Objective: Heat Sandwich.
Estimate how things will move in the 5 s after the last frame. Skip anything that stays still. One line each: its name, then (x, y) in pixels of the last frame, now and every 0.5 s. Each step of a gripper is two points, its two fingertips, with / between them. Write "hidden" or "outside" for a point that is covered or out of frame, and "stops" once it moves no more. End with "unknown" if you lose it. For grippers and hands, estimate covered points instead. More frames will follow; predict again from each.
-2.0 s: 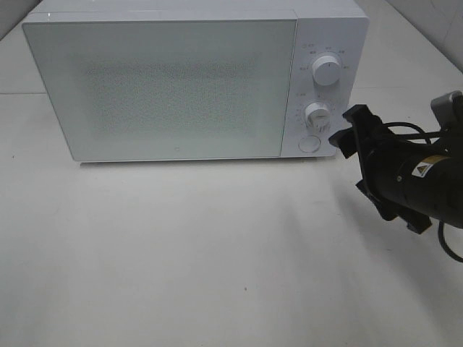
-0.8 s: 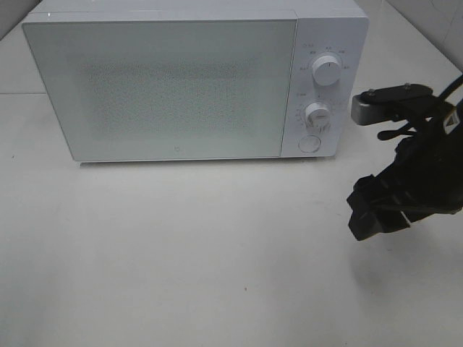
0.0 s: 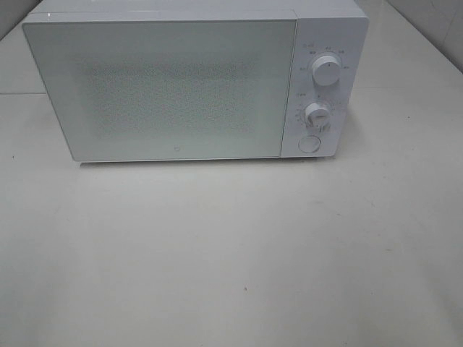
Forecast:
black robot gripper: outside outside outside outside outside outside outside outside outside (427, 116)/(426, 90) (394, 130)/(396, 101)

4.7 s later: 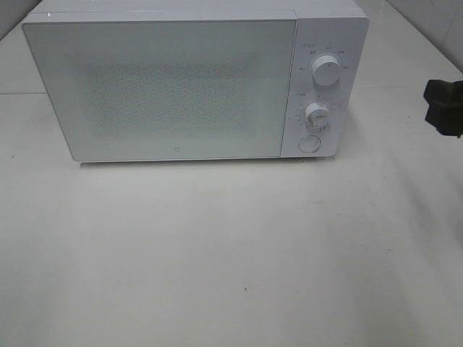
black robot gripper: (427, 116)/(426, 90) (373, 139)/(375, 109) (338, 157)/(344, 127) (327, 172)/(334, 144) (316, 186)/(325, 161) (326, 165)/(338, 176) (341, 143)/(352, 185) (349, 155)/(348, 173) (344, 160)/(345, 165) (322, 158)/(322, 163) (310, 149)/(310, 153)

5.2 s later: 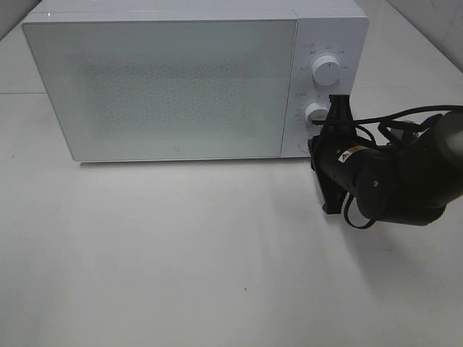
white microwave door: (166, 90) (166, 90) (166, 90) (166, 92) (133, 135) (104, 161) (94, 168) stops
black robot gripper: (310, 142)/(310, 147) (307, 142)/(307, 147) (306, 142)/(306, 147) (304, 141)/(304, 145) (303, 141)/(303, 146) (303, 141)/(303, 146) (304, 141)/(304, 145) (305, 141)/(305, 146) (307, 147)/(307, 151) (307, 156)/(308, 160) (316, 163)/(318, 164)

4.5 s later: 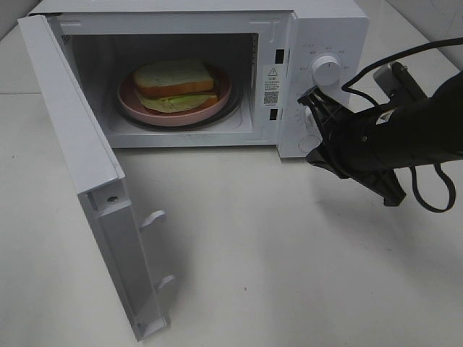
black robot gripper: (307, 156)/(308, 160) (316, 163)/(318, 164) (326, 169)/(328, 167) (335, 176)/(338, 171) (343, 180)/(347, 168) (353, 185)/(359, 163) (328, 178)/(335, 153) (295, 168)/(303, 143) (262, 158)/(270, 132) (225, 143)/(233, 118) (205, 137)/(212, 110)

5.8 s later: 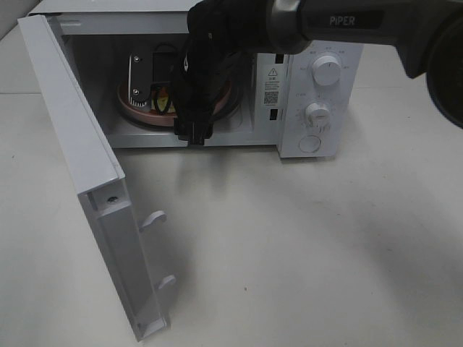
pink plate: (174, 96) (174, 96) (186, 95) (193, 94) (190, 95) (188, 96) (187, 99) (186, 102) (190, 108) (215, 125) (240, 143)
sandwich: (175, 85) (175, 85) (186, 83) (193, 81) (193, 82) (192, 83) (192, 84) (192, 86) (197, 90) (221, 108) (245, 127)
black robot gripper: (180, 128)/(188, 103) (177, 130)/(184, 107) (181, 126)/(185, 114) (184, 124)/(186, 118) (188, 125)/(190, 119) (194, 127)/(196, 121) (201, 128)/(204, 122) (209, 130)/(212, 123) (221, 134)/(224, 128) (252, 153)/(255, 145) (283, 171)/(286, 163)

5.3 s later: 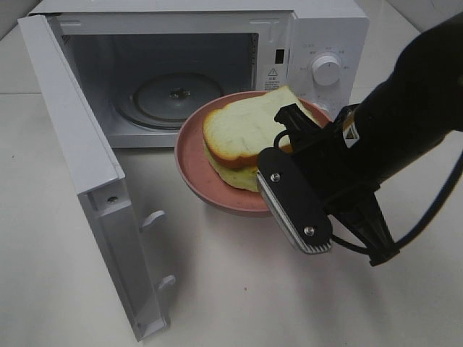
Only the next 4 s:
pink plate: (255, 153) (297, 176) (348, 182) (398, 177) (438, 172) (461, 172) (462, 165) hidden hidden
sandwich: (259, 137) (299, 160) (353, 167) (408, 162) (450, 154) (462, 157) (462, 152) hidden hidden
black robot gripper: (302, 181)/(305, 173) (350, 206)/(353, 197) (398, 215)/(400, 205) (436, 211)/(438, 202) (457, 207)/(460, 198) (462, 208)/(462, 200) (461, 197)/(462, 189) (462, 186)/(462, 179) (462, 176)/(462, 169)

